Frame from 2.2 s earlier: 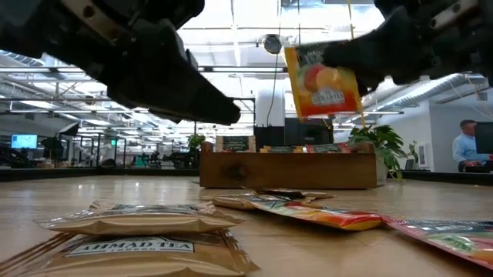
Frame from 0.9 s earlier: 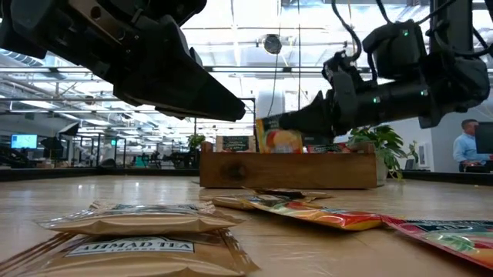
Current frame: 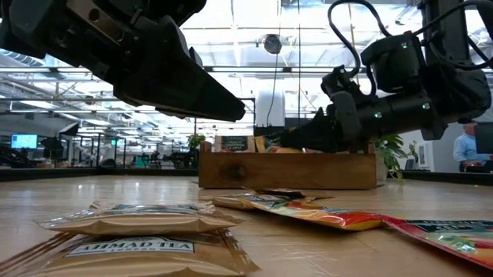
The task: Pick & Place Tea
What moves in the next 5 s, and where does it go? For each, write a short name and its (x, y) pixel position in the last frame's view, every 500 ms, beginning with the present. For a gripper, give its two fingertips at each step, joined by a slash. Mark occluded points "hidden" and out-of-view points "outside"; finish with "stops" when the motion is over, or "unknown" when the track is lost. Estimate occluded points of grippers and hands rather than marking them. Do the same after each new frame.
beige vanilla cinnamon tea packet: (289, 194) (289, 194) (289, 194) (289, 194) (289, 194) (289, 194) (289, 194) (289, 194) (281, 194) (263, 194) (254, 193)
beige tea packet: (258, 202) (258, 202) (258, 202) (258, 202) (258, 202) (258, 202) (258, 202) (258, 202) (246, 201) (219, 198) (210, 200)
robot's left gripper: (246, 116)/(245, 114) (246, 116)/(245, 114) (244, 116)/(243, 113) (232, 127)/(230, 124) (238, 122)/(237, 119) (236, 155)/(237, 154) (227, 167)/(227, 166) (235, 156)/(236, 155) (234, 156)/(236, 154) (232, 160)/(234, 158) (207, 191)/(224, 183)
robot's right gripper: (280, 142)/(280, 142) (278, 127)/(280, 130) (324, 70)/(318, 73) (448, 108)/(447, 109) (396, 120)/(395, 120) (386, 145)/(385, 145) (303, 151)/(303, 151) (292, 166)/(292, 166) (300, 192)/(300, 192) (315, 244)/(315, 244) (312, 244)/(312, 244)

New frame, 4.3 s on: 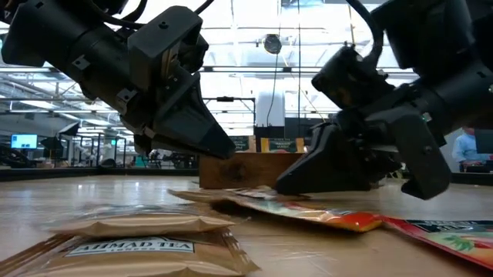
beige vanilla cinnamon tea packet: (266, 194) (257, 193) (248, 193) (239, 192) (239, 150) (240, 107) (230, 88) (239, 55) (279, 78) (280, 83) (282, 99)
beige tea packet: (222, 198) (213, 200) (204, 202) (196, 204) (189, 204) (183, 205) stops
beige tea packet: (140, 221) (135, 221) (130, 220) (126, 220) (124, 219) stops
robot's left gripper: (234, 157)/(236, 155) (205, 189)/(216, 184) (206, 198)/(226, 185) (199, 207)/(212, 198) (219, 208)/(225, 205) (230, 131)/(230, 130) (218, 80)/(218, 80) (232, 44)/(232, 44) (267, 70)/(267, 70) (269, 75)/(269, 74) (260, 44)/(264, 28)
robot's right gripper: (305, 231)/(305, 231) (313, 241)/(313, 241) (302, 256)/(302, 256) (293, 248)/(293, 248) (292, 247)/(292, 247) (292, 206)/(292, 206) (305, 52)/(302, 57) (290, 32)/(277, 59) (294, 49)/(280, 74) (269, 79)/(268, 81) (277, 102)/(277, 102)

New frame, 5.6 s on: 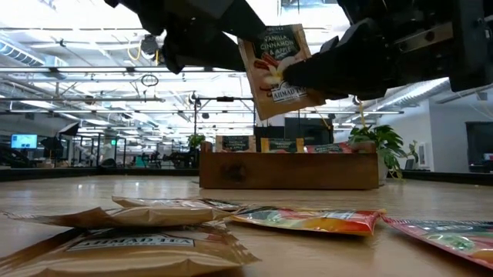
beige vanilla cinnamon tea packet: (282, 72) (283, 73) (263, 67) (250, 81) (243, 111) (235, 140) (232, 148) (233, 162) stops
robot's left gripper: (258, 66)/(268, 37) (265, 58)/(266, 55) (255, 66)/(255, 66) (224, 43)/(224, 42) (227, 116)/(227, 116) (228, 133)/(228, 133) (223, 141)/(224, 141) (219, 130)/(223, 133) (213, 86)/(214, 80) (191, 67)/(190, 66) (252, 81)/(251, 78)
robot's right gripper: (276, 73)/(276, 73) (275, 74)/(275, 74) (282, 80)/(279, 82) (315, 121)/(303, 129) (371, 111)/(369, 111) (369, 110)/(369, 110) (369, 110)/(369, 110) (369, 109)/(369, 109) (375, 119)/(375, 119) (376, 113)/(376, 113) (364, 125)/(364, 125)

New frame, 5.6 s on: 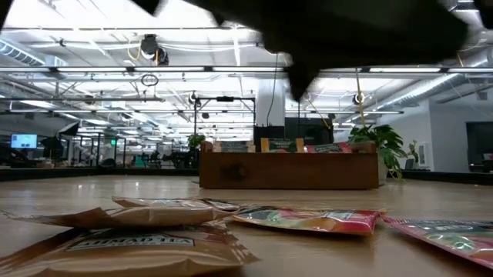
red tea packet: hidden hidden hidden hidden hidden hidden (491, 201) (491, 203) (489, 200) (487, 173) (479, 129)
robot's left gripper: (487, 56)/(488, 55) outside outside outside outside outside (458, 220)/outside (463, 224)/outside (465, 227)/outside (491, 211)/outside outside

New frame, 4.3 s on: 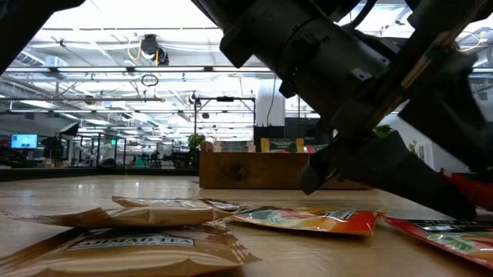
red tea packet: (487, 192) (487, 144) (454, 114) (430, 102) (431, 91) (430, 91) (422, 97) (438, 39) (462, 0) (458, 0) (449, 1)
robot's left gripper: (473, 220)/outside outside (436, 91)/(437, 90) (404, 82)/(404, 82) (412, 71)/(412, 71) (408, 72)/(408, 72) (369, 38)/(383, 31) outside (409, 6)/outside outside outside
robot's right gripper: outside outside outside (485, 37)/(462, 46) (438, 34)/(396, 63) (399, 85)/(395, 87) (406, 88)/(405, 88) (426, 19)/(426, 19) outside outside outside

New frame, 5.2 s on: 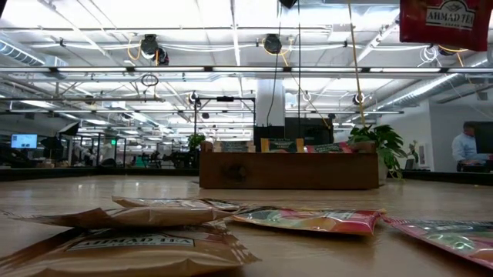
red tea packet: (446, 2) (446, 2) (447, 15) (449, 31) (450, 43) (415, 53) (348, 45) (339, 118) (338, 136) (333, 153) (333, 159)
robot's left gripper: outside outside outside outside outside outside (157, 36)/(154, 34) (159, 33)/(155, 29) (165, 37)/(164, 36) (172, 46)/(168, 42) (170, 52)/(166, 47)
robot's right gripper: outside outside outside outside outside (413, 28)/(413, 28) (345, 24)/(345, 24) (332, 102)/(332, 102) (330, 124)/(330, 124) (326, 138)/(326, 138) (317, 111)/(316, 112)

